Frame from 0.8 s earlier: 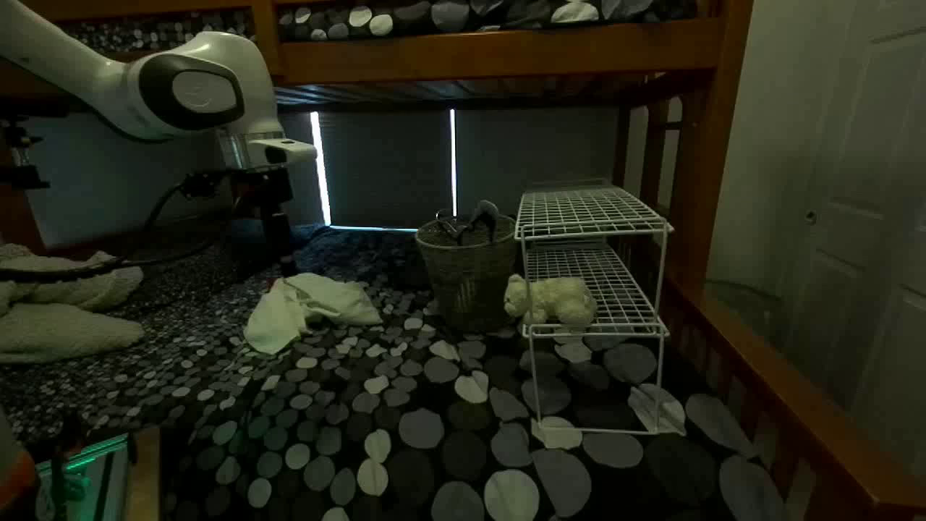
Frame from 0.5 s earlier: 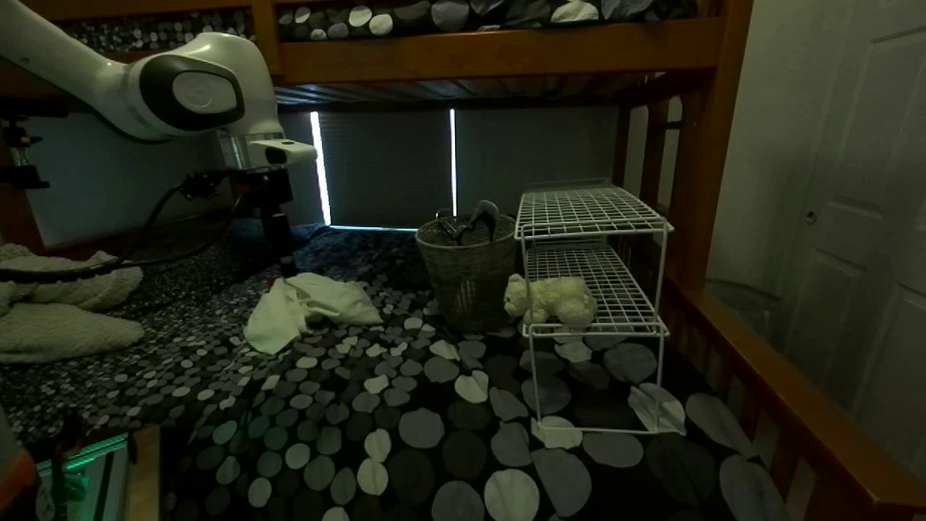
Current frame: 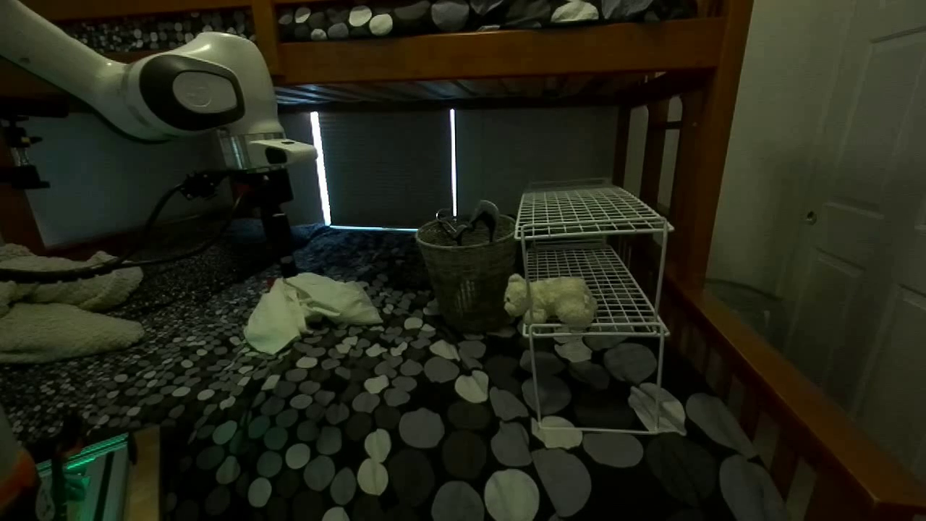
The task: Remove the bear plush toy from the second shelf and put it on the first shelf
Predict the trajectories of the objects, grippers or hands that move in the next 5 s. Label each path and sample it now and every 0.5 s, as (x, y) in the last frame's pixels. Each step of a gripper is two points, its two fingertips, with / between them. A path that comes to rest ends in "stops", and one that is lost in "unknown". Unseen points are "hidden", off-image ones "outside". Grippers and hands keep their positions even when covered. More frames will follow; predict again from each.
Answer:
gripper: (293, 275)/(286, 263) (332, 276)/(336, 257) (400, 270)/(410, 244) (403, 270)/(415, 243) (454, 258)/(466, 237) (461, 275)/(475, 259) (472, 288)/(480, 269) (491, 279)/(497, 261) (505, 289)/(510, 270) (513, 296)/(518, 278) (523, 303)/(527, 290)

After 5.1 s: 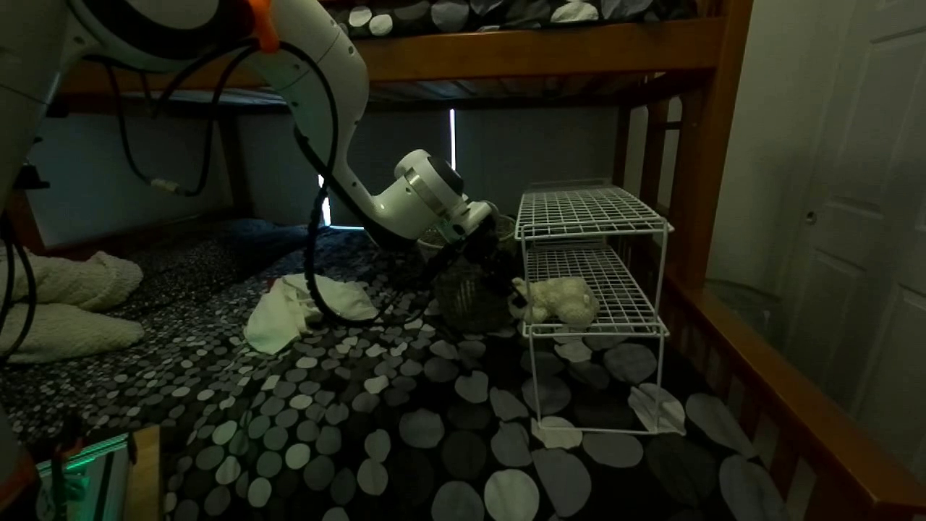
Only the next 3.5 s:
white bear plush toy: (554, 300) (547, 297) (488, 275) (468, 226) (512, 145) (603, 136) (601, 155) (593, 178)
gripper: (524, 303)/(527, 293) (520, 297)/(521, 293) (462, 265)/(463, 261) (445, 213)/(445, 209) (480, 136)/(479, 132) (573, 135)/(569, 133) (573, 152)/(570, 149) (561, 179)/(559, 177)

